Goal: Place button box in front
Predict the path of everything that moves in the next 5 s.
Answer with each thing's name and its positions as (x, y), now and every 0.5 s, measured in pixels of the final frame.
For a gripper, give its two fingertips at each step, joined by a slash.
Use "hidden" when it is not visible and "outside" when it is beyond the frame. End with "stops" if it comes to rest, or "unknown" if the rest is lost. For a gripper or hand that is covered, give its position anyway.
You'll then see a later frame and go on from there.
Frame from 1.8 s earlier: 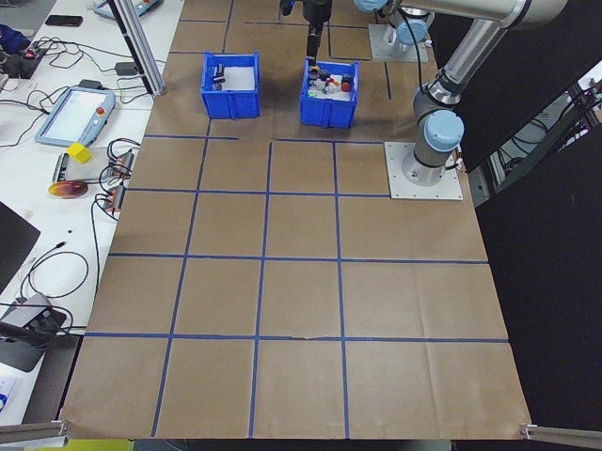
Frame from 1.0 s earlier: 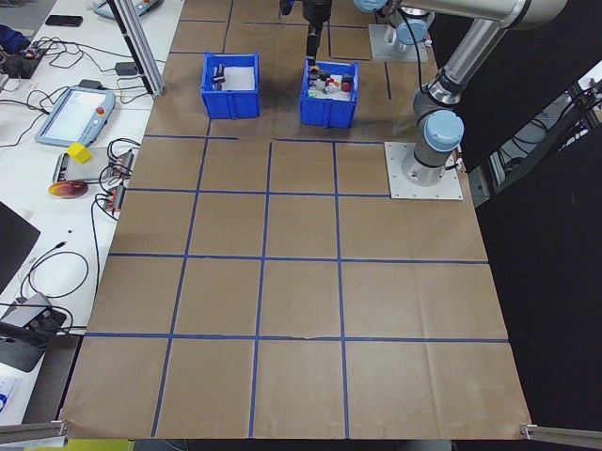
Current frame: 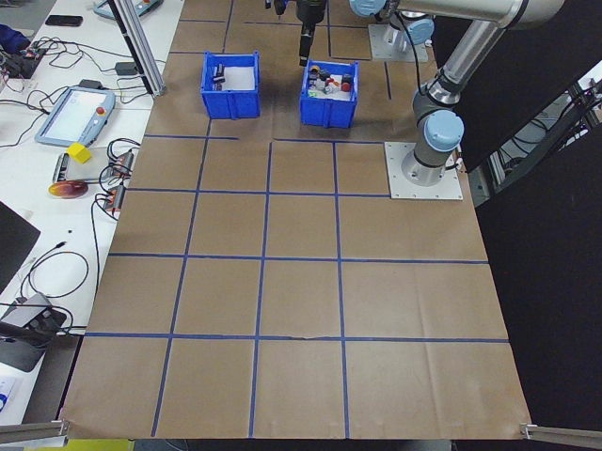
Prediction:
blue bin with colorful buttons: (329, 93) (329, 93) (329, 93) (329, 93) (329, 93) (329, 93) (329, 93) (329, 93) (329, 93) (318, 91) (299, 87)
blue bin with dark parts and white liner: (230, 86) (230, 86) (230, 86) (230, 86) (228, 82) (223, 71) (217, 60) (222, 37) (229, 12) (237, 3) (247, 6)
left gripper: outside outside outside (240, 65)/(265, 65) (243, 69)/(264, 69) (242, 61)/(257, 61) (241, 52)/(250, 53) outside outside outside outside
right gripper: (302, 66)/(306, 58) (312, 68)/(326, 65) (323, 70)/(346, 72) (335, 72)/(363, 75) (345, 74)/(372, 76) (346, 79)/(370, 82) (346, 85)/(369, 87) (348, 86)/(366, 89) (350, 87)/(362, 90) (340, 86)/(349, 88) (321, 83)/(330, 85)

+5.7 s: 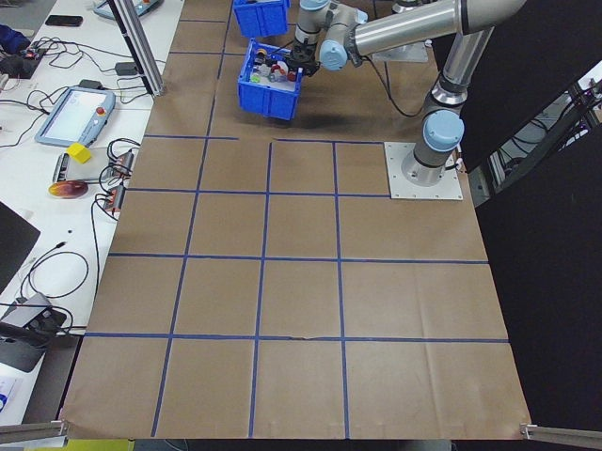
blue bin with colorful buttons: (270, 81) (249, 80) (229, 80) (231, 80) (233, 81) (233, 82) stops
blue bin with dark parts and white liner: (262, 9) (263, 8) (266, 7) (276, 7) (287, 8) (297, 14) (304, 25) (307, 35) (310, 51) (313, 64) (316, 69)
left gripper: outside outside outside outside outside outside (325, 14)/(332, 14) (329, 25)/(336, 25) (332, 40)/(339, 40) (334, 51)/(342, 52) (333, 57)/(346, 58)
right gripper: (293, 78)/(302, 80) (272, 77)/(280, 78) (251, 75)/(259, 77) (253, 75)/(261, 77) (255, 74)/(262, 76) (255, 74)/(264, 77) (248, 71)/(264, 75) (245, 64)/(265, 68) (266, 57)/(276, 54) (284, 54)/(287, 46) (292, 62)/(296, 54)

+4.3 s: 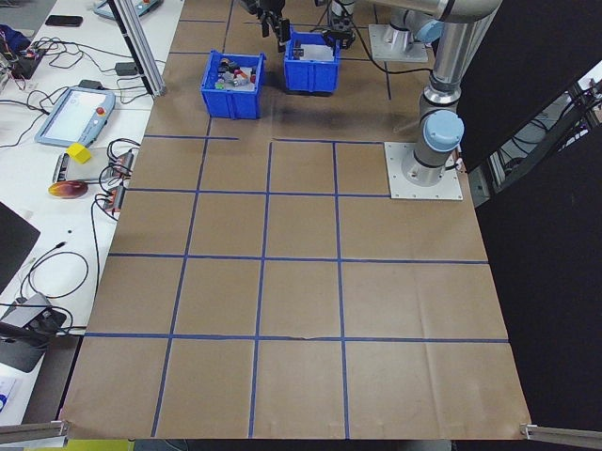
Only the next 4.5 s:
blue bin with dark parts and white liner: (312, 62) (315, 68) (318, 73) stops
left gripper: (334, 50)/(341, 50) (334, 55)/(345, 56) (333, 60)/(348, 62) (333, 63)/(350, 65) outside outside outside outside outside outside
right gripper: (281, 52)/(284, 44) (290, 59)/(293, 52) (298, 67)/(302, 59) (304, 71)/(307, 63) stops

